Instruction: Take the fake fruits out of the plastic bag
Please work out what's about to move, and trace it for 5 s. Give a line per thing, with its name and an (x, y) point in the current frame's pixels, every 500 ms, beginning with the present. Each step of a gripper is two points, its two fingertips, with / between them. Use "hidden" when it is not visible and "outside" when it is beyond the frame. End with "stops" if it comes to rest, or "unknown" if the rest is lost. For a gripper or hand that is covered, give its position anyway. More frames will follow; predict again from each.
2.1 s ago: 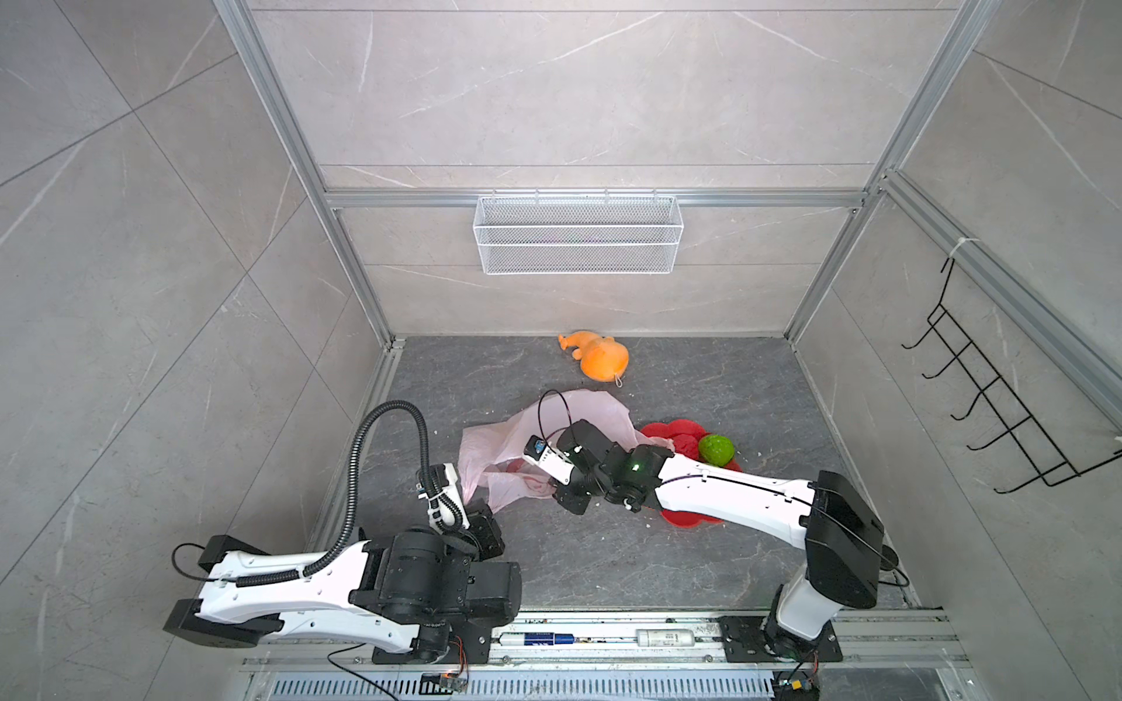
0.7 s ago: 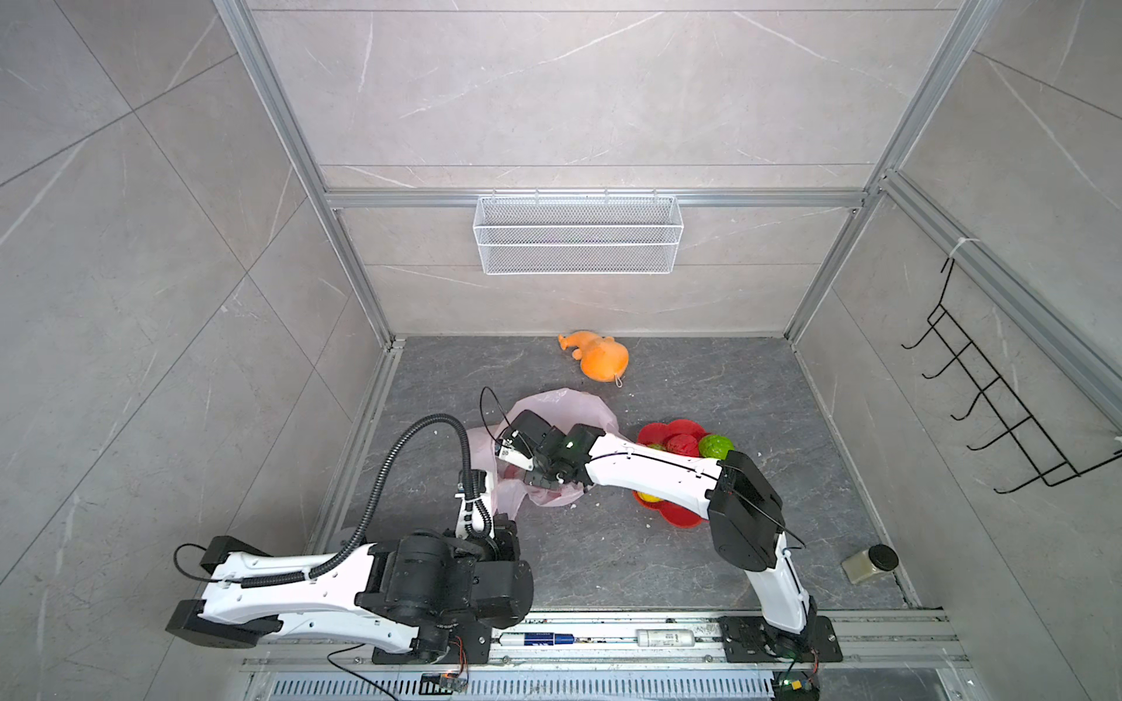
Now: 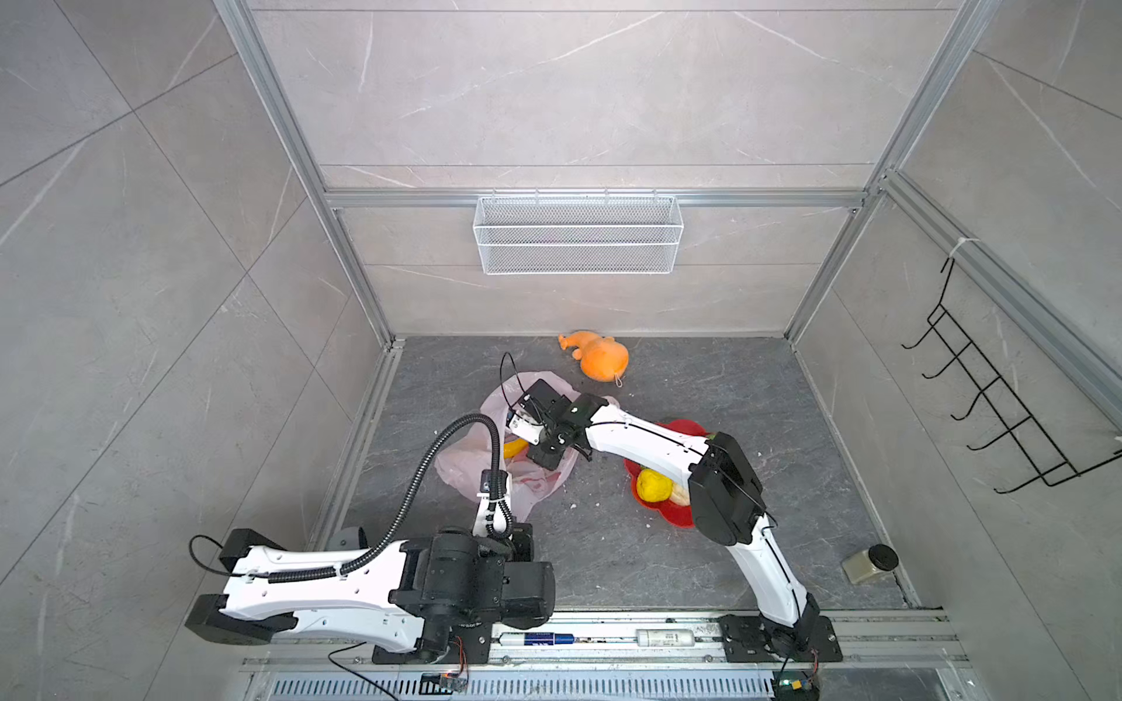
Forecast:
pink plastic bag: (519, 442) (522, 454) (512, 449) (506, 447) (496, 453) (489, 456) (488, 456) (486, 454) (484, 454) (482, 457) (496, 460)
robot's left gripper: (512, 522)/(514, 522) (497, 506)/(498, 506) (508, 516)/(509, 516) (508, 535)/(510, 535) (523, 561)/(524, 561) (522, 555)/(523, 556) (514, 538)/(515, 538) (504, 524)/(505, 525) (489, 511)/(490, 510) stops
robot's right gripper: (537, 451)/(538, 450) (547, 499)/(547, 499) (531, 481)/(531, 481) (515, 466)/(517, 464) (492, 467)/(499, 455) (477, 469)/(490, 450) (483, 482)/(495, 461) (483, 484)/(491, 462) (486, 488)/(492, 467) (488, 481)/(489, 476) (498, 479)/(498, 479)

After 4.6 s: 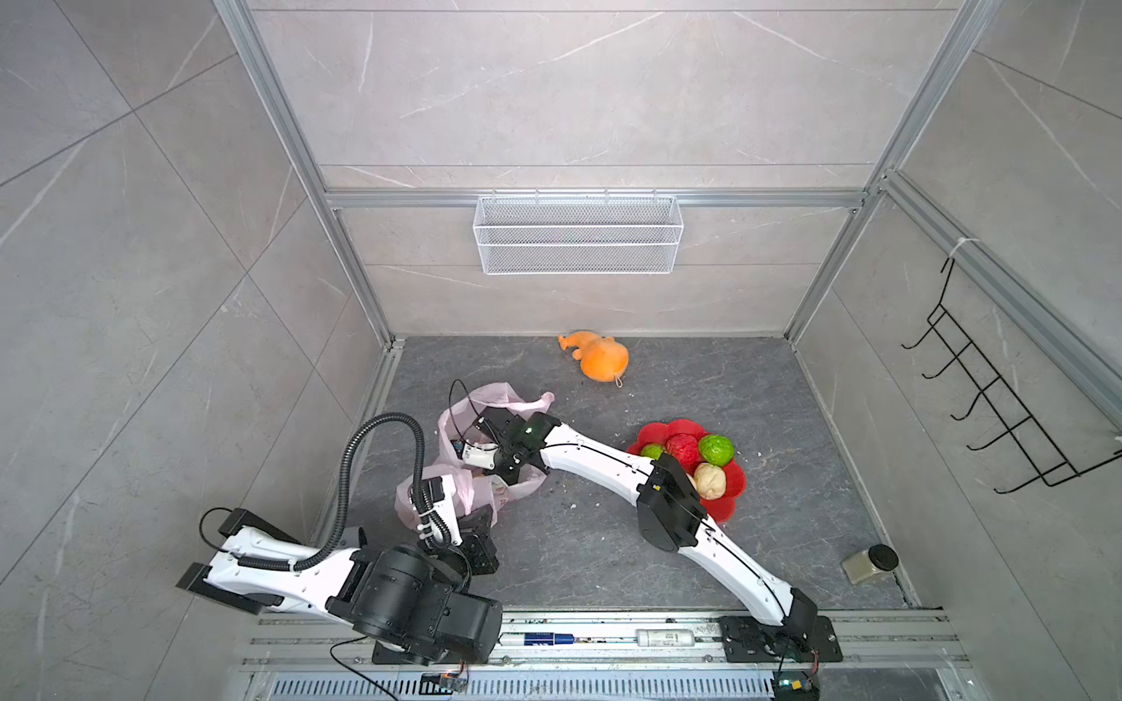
pink plastic bag: (482, 457) (500, 460) (517, 463) (534, 458) (541, 454) (543, 461) (543, 470) (542, 476) (536, 470) (530, 464) (520, 463)
robot's left gripper: (488, 510)/(489, 510) (489, 516)/(490, 516) (500, 530)/(502, 530) (498, 532)/(501, 532) (508, 533)/(509, 533) (520, 538)/(522, 538) (494, 523)/(495, 523) (504, 561)/(505, 561) (532, 590)/(533, 590) (530, 578)/(531, 578) (525, 576)/(526, 576)
robot's right gripper: (489, 480)/(489, 476) (510, 485)/(511, 485) (550, 494)/(551, 494) (554, 485)/(555, 485) (542, 476)/(547, 472) (541, 482)/(563, 475) (540, 523)/(560, 518) (562, 519)/(583, 518) (561, 475)/(582, 478) (546, 459)/(563, 459) (519, 466)/(540, 465)

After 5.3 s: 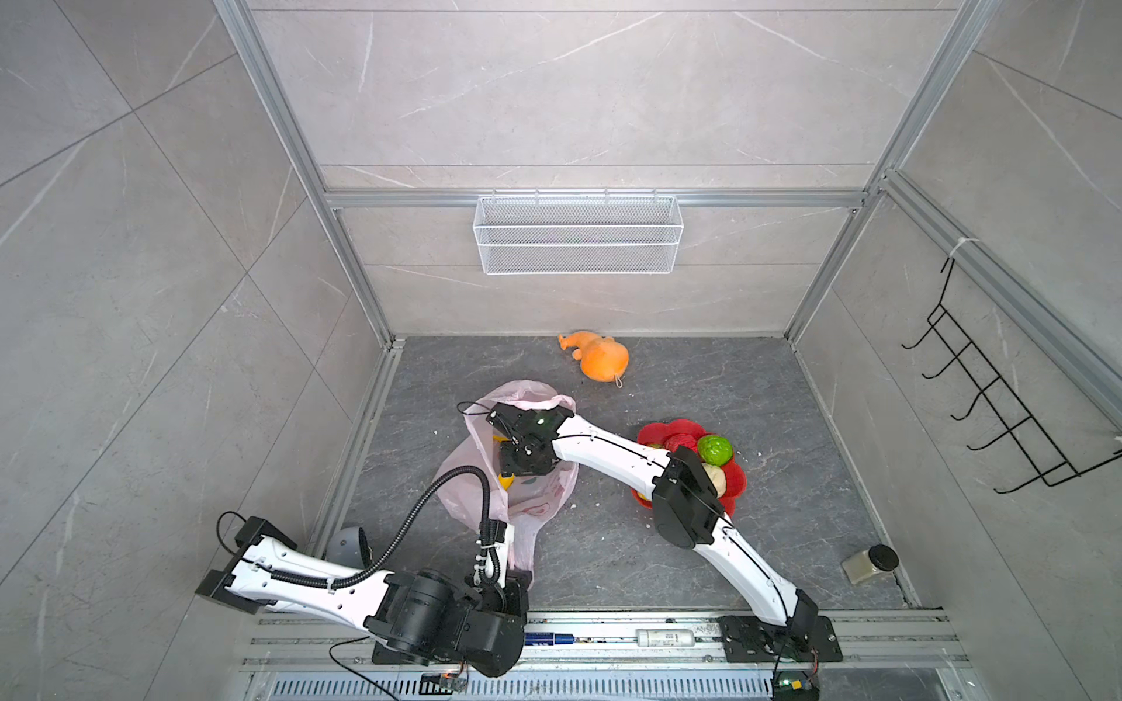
pink plastic bag: (512, 466) (505, 468) (503, 468) (511, 455) (521, 436) (529, 424) (535, 416) (536, 416) (539, 419) stops
yellow fake banana: (508, 461) (501, 466) (504, 473) (509, 458) (514, 435) (530, 424) (541, 417) (542, 425) (542, 436) stops
robot's left gripper: (529, 577)/(530, 577) (532, 577)/(532, 578) (532, 576)/(533, 576) (522, 564)/(523, 564) (525, 556)/(526, 556) (524, 554)/(525, 554) (505, 539)/(506, 539) (486, 514)/(487, 514) (513, 528)/(514, 528) (501, 520)/(502, 520) (514, 502)/(515, 501)
robot's right gripper: (506, 470)/(528, 468) (491, 468)/(513, 467) (503, 472)/(512, 472) (509, 463)/(518, 463) (508, 434)/(518, 436) (526, 418)/(535, 421) (539, 401)/(546, 404) (535, 430)/(542, 432) (532, 423)/(540, 426) (532, 420)/(540, 422) (538, 453)/(545, 453)

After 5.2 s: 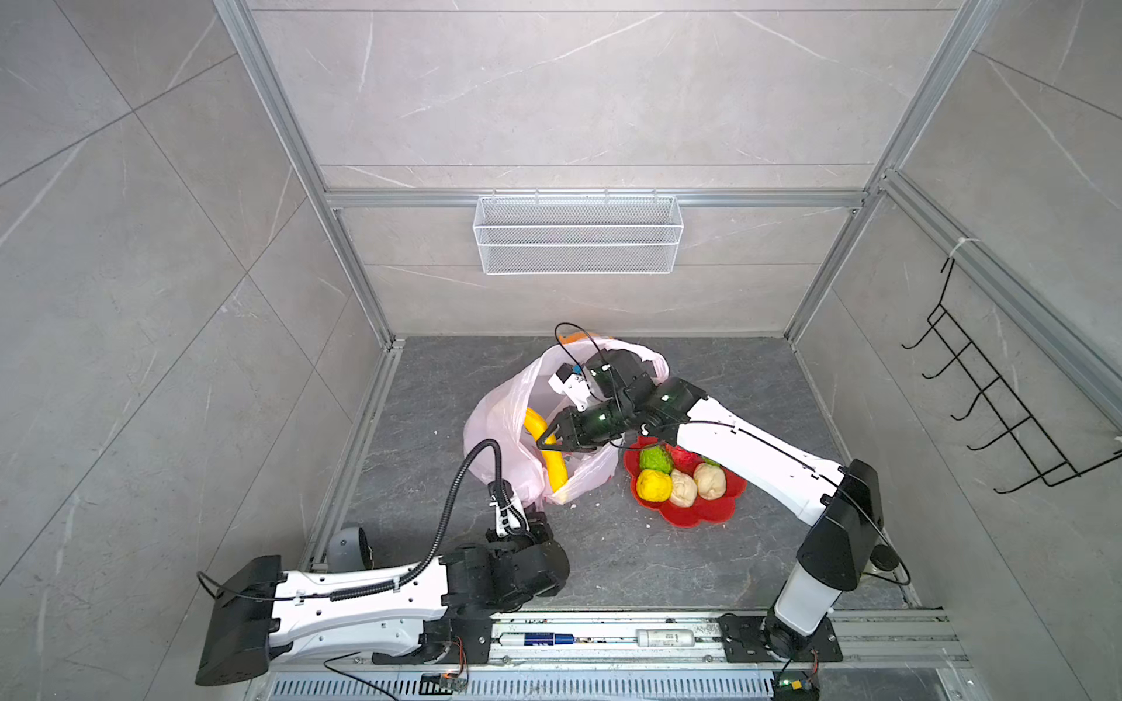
pink plastic bag: (550, 419) (549, 403) (542, 398) (564, 414) (581, 428) (564, 430) (558, 433) (559, 439) (561, 445) (558, 454) (558, 459)
yellow fake banana: (549, 447) (552, 422) (549, 420) (556, 432) (560, 439) (554, 436) (551, 437) (553, 443) (555, 449) (554, 457) (552, 461)
robot's left gripper: (532, 504)/(533, 504) (543, 505)/(544, 505) (549, 512)/(550, 512) (527, 488)/(528, 488) (534, 489)/(541, 488) (490, 512)/(527, 493) (471, 493)/(506, 471) (505, 459)/(535, 440) (521, 441)/(544, 422) (516, 432)/(537, 412) (525, 427)/(535, 416)
robot's right gripper: (539, 446)/(547, 446) (544, 420)/(552, 419) (538, 399)/(547, 399) (557, 445)/(565, 444) (561, 445)/(570, 443) (551, 443)/(560, 441) (548, 438)/(557, 435) (546, 440)/(555, 438) (551, 448)/(559, 445) (547, 453)/(555, 451) (542, 454)/(550, 451)

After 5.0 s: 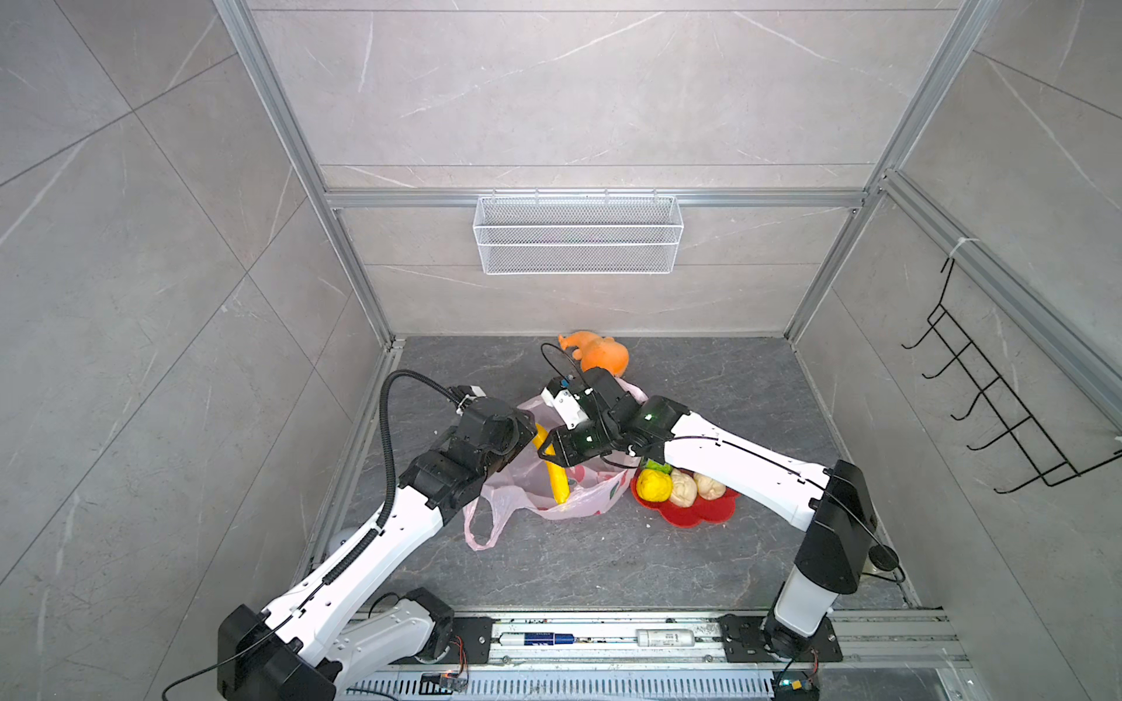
yellow fake banana: (552, 461) (552, 441) (628, 403) (703, 365) (703, 426) (697, 456) stops
robot's left gripper: (523, 427)/(534, 415) (492, 449)/(516, 426) (480, 467)/(504, 444) (480, 459)/(517, 437) (457, 458)/(502, 440) (444, 456)/(492, 437) (441, 456)/(491, 436) (430, 428)/(481, 409) (402, 474)/(447, 457) (403, 458)/(447, 445) (399, 452)/(443, 438)
robot's right gripper: (541, 454)/(549, 451) (544, 443)/(553, 439) (545, 409)/(554, 405) (696, 364)/(708, 364) (718, 432)/(730, 433) (690, 458)/(700, 459) (682, 461)/(705, 462) (722, 406)/(771, 417) (748, 452)/(791, 470) (727, 433)/(771, 441) (730, 428)/(773, 437)

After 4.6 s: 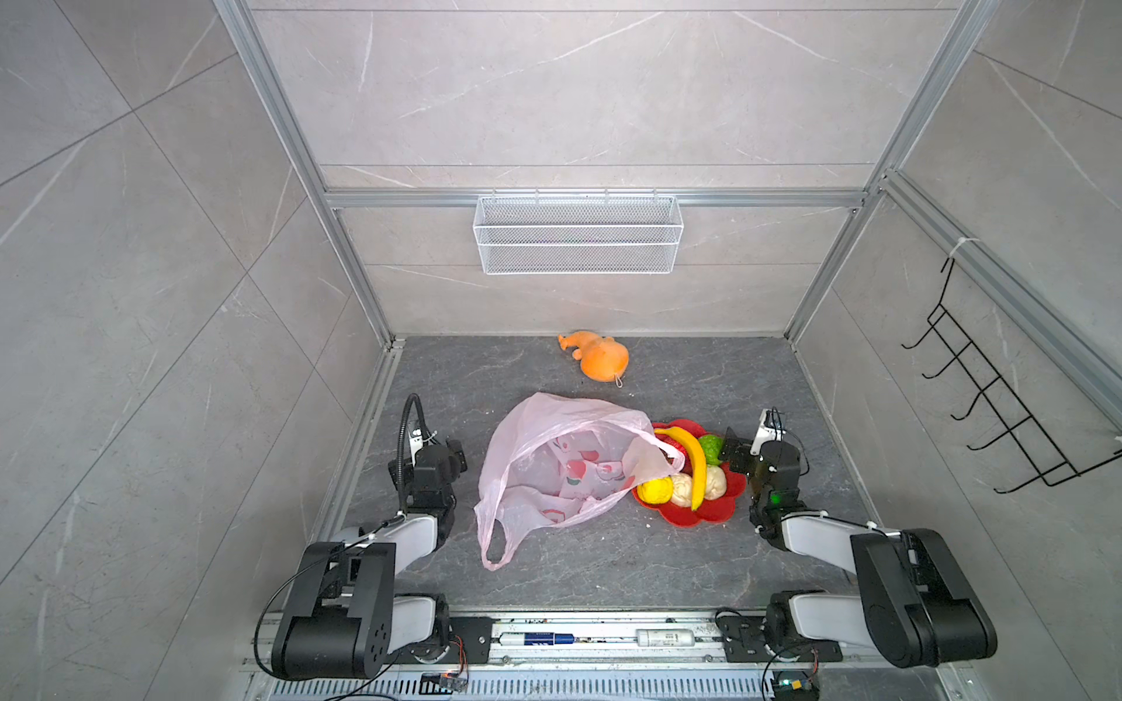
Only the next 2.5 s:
robot's right gripper: (729, 430)/(772, 439) (730, 428)/(773, 437) (720, 436)/(763, 441) (716, 429)/(758, 433) (708, 426)/(749, 427) (707, 427)/(748, 428)

